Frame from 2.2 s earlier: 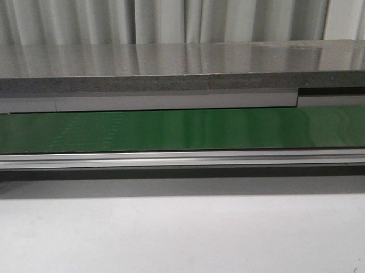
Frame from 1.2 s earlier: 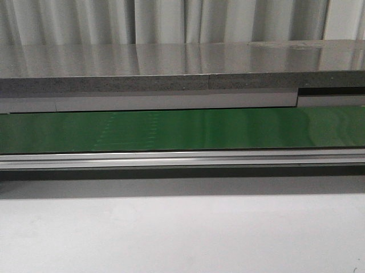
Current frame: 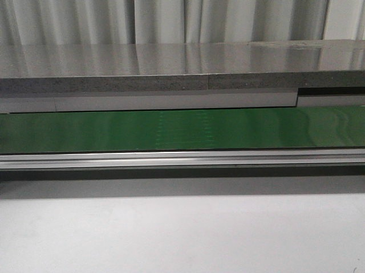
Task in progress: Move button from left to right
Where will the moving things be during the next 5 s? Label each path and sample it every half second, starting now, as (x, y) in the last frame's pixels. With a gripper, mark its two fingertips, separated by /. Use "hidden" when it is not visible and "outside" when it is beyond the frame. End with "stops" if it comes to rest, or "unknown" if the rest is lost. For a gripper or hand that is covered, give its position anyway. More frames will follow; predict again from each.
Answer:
black push button with yellow cap: hidden hidden hidden (1, 124) (21, 126) (46, 125) (67, 124) (91, 124) (117, 123) (143, 123) (168, 122)

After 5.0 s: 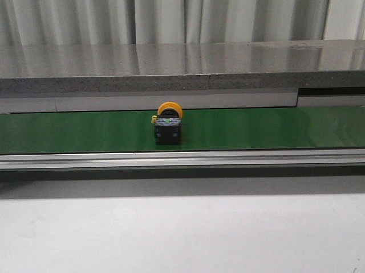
black push button with yellow cap: (168, 122) (193, 122) (217, 122) (242, 121) (266, 121) (294, 112) (336, 70) hidden hidden hidden hidden
robot's right gripper: outside outside (318, 89)/outside (269, 90)/(311, 92) (261, 112)/(300, 113) (267, 131)/(294, 130) (310, 85)/(338, 81) outside outside outside outside

